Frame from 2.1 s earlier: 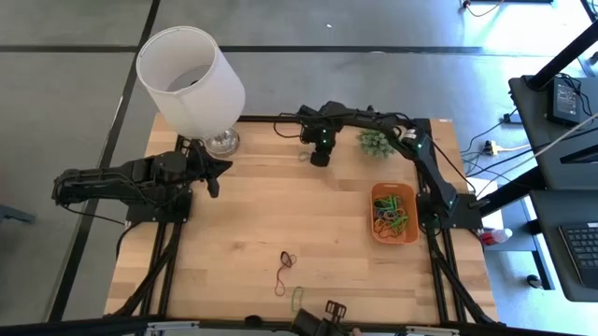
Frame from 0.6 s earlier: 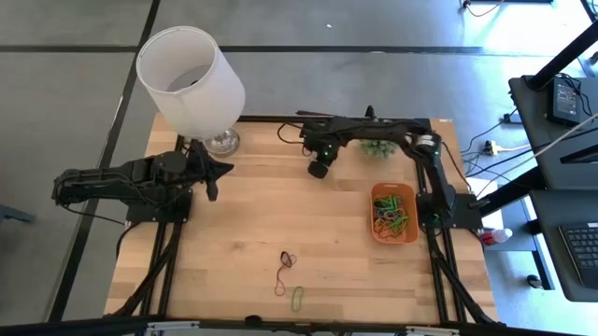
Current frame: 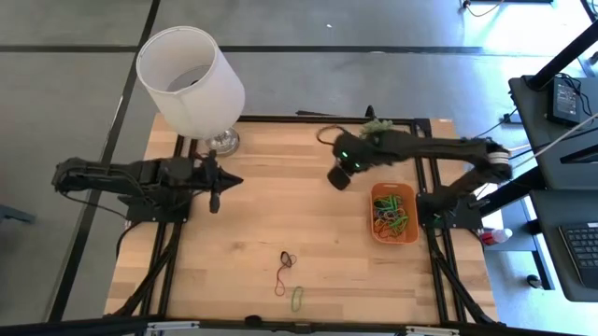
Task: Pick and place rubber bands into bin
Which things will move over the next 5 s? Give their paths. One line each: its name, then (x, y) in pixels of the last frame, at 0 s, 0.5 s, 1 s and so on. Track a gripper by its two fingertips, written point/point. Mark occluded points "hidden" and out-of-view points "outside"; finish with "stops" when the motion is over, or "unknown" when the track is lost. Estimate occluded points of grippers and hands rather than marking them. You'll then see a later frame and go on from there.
red rubber band: (284, 274) (284, 274) (284, 274) (284, 274) (284, 274) (284, 274) (284, 274) (284, 274) (284, 275) (285, 275) (322, 254)
robot's left gripper: (243, 181)/(243, 181) (259, 194)/(259, 194) (262, 195)/(262, 195) (262, 195)/(262, 195) (262, 197)/(262, 197) (261, 199)/(261, 199) (260, 205)/(260, 205) stops
robot's right gripper: (340, 166)/(340, 166) (385, 184)/(385, 184) (390, 207)/(391, 207) (388, 216)/(391, 215) (393, 213)/(403, 207) (352, 214)/(357, 207) (303, 245)/(306, 237) (293, 254)/(300, 248) (291, 264)/(299, 258) (288, 262)/(289, 262) (317, 250)/(317, 250)

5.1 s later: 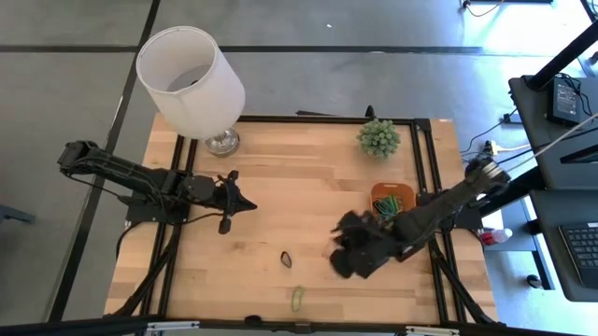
red rubber band: (332, 248) (377, 209) (383, 220) (384, 223) (384, 223) (384, 224) hidden hidden hidden hidden hidden
robot's left gripper: (257, 208)/(257, 208) (258, 208)/(258, 208) (258, 207)/(258, 207) (258, 206)/(258, 206) (258, 206)/(258, 206) (258, 206)/(258, 206) (258, 206)/(258, 206) (258, 207)/(258, 207) (255, 211)/(255, 211) (252, 206)/(252, 206) (245, 201)/(245, 201)
robot's right gripper: (332, 242)/(332, 242) (387, 208)/(387, 208) (403, 226)/(403, 225) (401, 227)/(405, 224) (400, 228)/(409, 221) (395, 229)/(405, 223) (359, 228)/(365, 219) (330, 244)/(331, 231) (289, 265)/(291, 251) (282, 264)/(287, 253) (282, 261)/(284, 258)

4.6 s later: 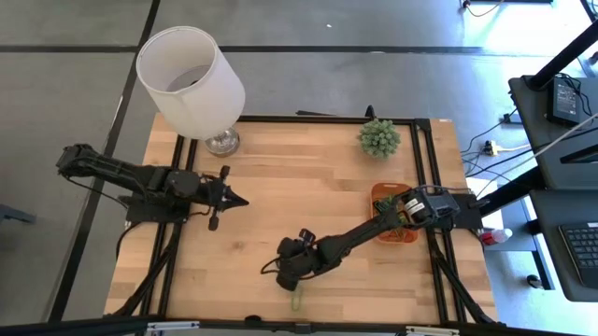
robot's left gripper: (250, 204)/(250, 204) (245, 199)/(245, 199) (236, 194)/(236, 194) stops
robot's right gripper: (282, 263)/(287, 254) (282, 262)/(283, 260) (282, 263)/(282, 263) (300, 249)/(300, 249) (359, 214)/(360, 214) (396, 222)/(397, 222) (398, 230)/(401, 227) (398, 226)/(406, 218) (338, 238)/(339, 228) (313, 276)/(313, 267) (295, 294)/(294, 286)

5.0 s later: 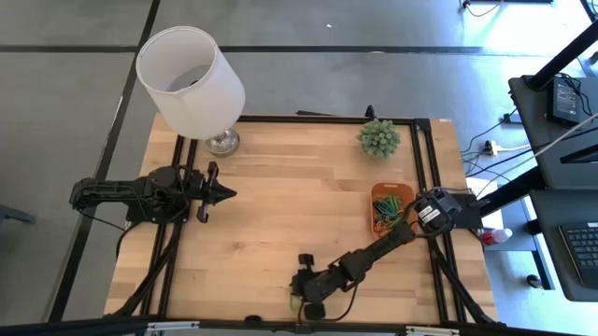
green rubber band: (295, 298) hidden hidden hidden (383, 204) (382, 205) (381, 205) (381, 205) hidden (381, 205) (381, 205)
robot's right gripper: (295, 294)/(294, 286) (295, 286)/(295, 286) (319, 262)/(319, 262) (360, 223)/(360, 223) (386, 196)/(386, 196) (389, 196)/(392, 194) (385, 197)/(392, 191) (369, 198)/(369, 198) (364, 207)/(364, 206) (367, 194)/(367, 194) (376, 195)/(376, 195)

